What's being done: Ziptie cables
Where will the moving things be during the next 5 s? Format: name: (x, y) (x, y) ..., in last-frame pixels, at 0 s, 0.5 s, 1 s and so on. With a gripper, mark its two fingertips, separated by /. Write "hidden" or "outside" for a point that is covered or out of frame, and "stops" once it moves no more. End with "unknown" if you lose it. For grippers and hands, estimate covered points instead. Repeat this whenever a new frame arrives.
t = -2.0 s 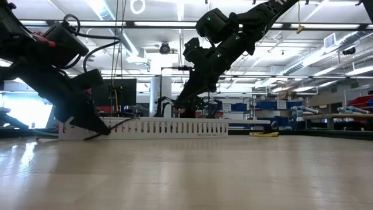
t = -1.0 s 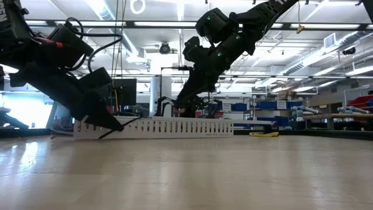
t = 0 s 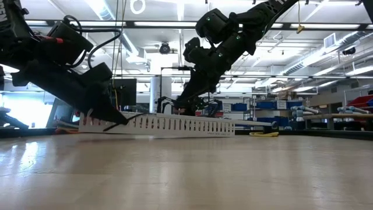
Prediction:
bundle of coloured cables: (72, 127) (72, 134) (72, 134) (72, 134) (72, 134) (72, 134) (72, 134) (71, 134) (71, 134) stops
robot's left gripper: (124, 122)/(128, 122) (125, 121)/(130, 119) (128, 121)/(134, 121) (136, 127)/(145, 131) (137, 126)/(145, 129) (138, 127)/(143, 130) stops
robot's right gripper: (180, 99)/(180, 99) (181, 99)/(181, 99) (181, 99)/(181, 99) (181, 99)/(181, 99) (181, 99)/(181, 99) (190, 106)/(190, 106) (196, 109)/(196, 109) (156, 114)/(156, 114) (196, 108)/(196, 108) (156, 87)/(156, 87) (156, 119)/(156, 119)

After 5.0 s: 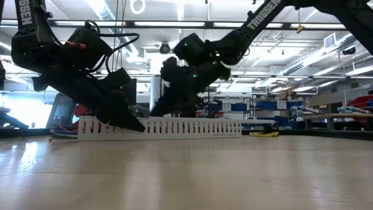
long white duct cover: (212, 120) (211, 120) (205, 120) (202, 120) (200, 120) (199, 120) (199, 120) (199, 120) (199, 120) (191, 120) (188, 120)
robot's left gripper: (140, 127)/(145, 129) (140, 128)/(145, 130) (140, 128)/(146, 129) (139, 128)/(144, 131) (141, 127)/(148, 126) (131, 125)/(138, 126) (122, 121)/(127, 121) (120, 130)/(124, 132) stops
robot's right gripper: (156, 119)/(156, 119) (189, 96)/(189, 96) (147, 98)/(147, 98) (162, 88)/(162, 88) (163, 90)/(163, 90) (165, 92)/(165, 92) (172, 98)/(172, 98) (175, 104)/(175, 104) (180, 109)/(180, 109) (147, 109)/(147, 109) (152, 69)/(152, 69)

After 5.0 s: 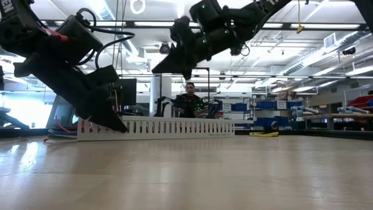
long white duct cover: (188, 120) (188, 120) (188, 120) (188, 120) (187, 120) (186, 120) (183, 119) (180, 119) (177, 119) (176, 119) (171, 119)
robot's left gripper: (122, 128)/(126, 130) (124, 113)/(128, 113) (100, 121)/(104, 121) (101, 128)/(106, 133) (105, 126)/(108, 129) (106, 126)/(108, 128) (107, 124)/(109, 127) (108, 124)/(111, 126) (109, 122)/(112, 125) (108, 123)/(111, 127) (92, 127)/(96, 133)
robot's right gripper: (152, 69)/(152, 69) (157, 80)/(157, 80) (158, 83)/(158, 83) (158, 83)/(158, 83) (159, 84)/(159, 84) (173, 114)/(173, 114) (141, 80)/(141, 80) (155, 119)/(155, 119) (141, 86)/(141, 86) stops

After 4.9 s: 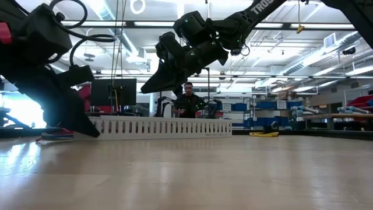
long white duct cover: (171, 119) (168, 119) (168, 119) (169, 119) (170, 119) (172, 119) (171, 119) (170, 119) (170, 119) (173, 118) (161, 118)
robot's left gripper: (94, 129)/(98, 135) (85, 116)/(86, 118) (78, 127)/(80, 126) (80, 130)/(81, 129) (82, 128)/(81, 128) (82, 127)/(82, 128) (82, 128)/(81, 128) (82, 128)/(81, 128) (83, 127)/(81, 128) (86, 124)/(85, 125) (86, 125)/(85, 126)
robot's right gripper: (142, 88)/(142, 88) (143, 89)/(143, 89) (144, 90)/(144, 90) (144, 91)/(144, 91) (150, 100)/(150, 100) (125, 113)/(125, 113) (160, 99)/(160, 99) (112, 105)/(112, 105) (162, 111)/(162, 111) (119, 98)/(119, 98) (130, 119)/(130, 119)

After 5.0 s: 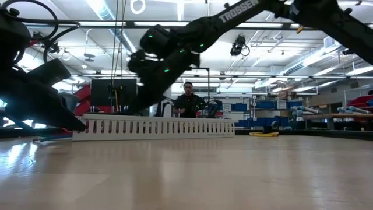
long white duct cover: (161, 118) (161, 118) (162, 119) (160, 119) (158, 118) (156, 119) (156, 119) (154, 119) stops
robot's left gripper: (86, 125)/(85, 126) (91, 123)/(90, 124) (91, 125)/(91, 125) (94, 122)/(95, 122) (90, 126)/(92, 126) (87, 131)/(88, 131) (87, 131)/(88, 131) (85, 133)/(86, 134) (86, 132)/(86, 133) (86, 132)/(87, 133) (86, 128)/(84, 132)
robot's right gripper: (130, 119)/(130, 119) (112, 94)/(112, 94) (131, 120)/(131, 120) (112, 99)/(112, 99) (113, 97)/(113, 97) (129, 110)/(129, 110) (101, 110)/(101, 110) (129, 110)/(129, 110) (105, 111)/(105, 111) (109, 97)/(109, 97) (130, 80)/(130, 80)

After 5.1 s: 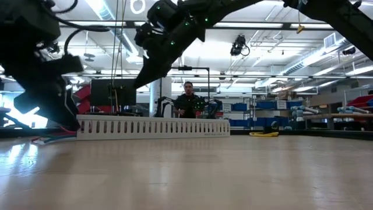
robot's left gripper: (83, 122)/(80, 129) (90, 85)/(94, 89) (98, 74)/(103, 73) (116, 63)/(120, 56) (111, 71)/(114, 61) (105, 66)/(109, 58) (101, 64)/(103, 55) stops
robot's right gripper: (133, 84)/(133, 84) (148, 95)/(148, 95) (168, 82)/(168, 82) (223, 88)/(223, 88) (240, 83)/(240, 83) (250, 82)/(250, 82) (268, 75)/(268, 75) (269, 71)/(269, 71) (274, 70)/(274, 70) (285, 64)/(285, 64) (289, 61)/(289, 61)

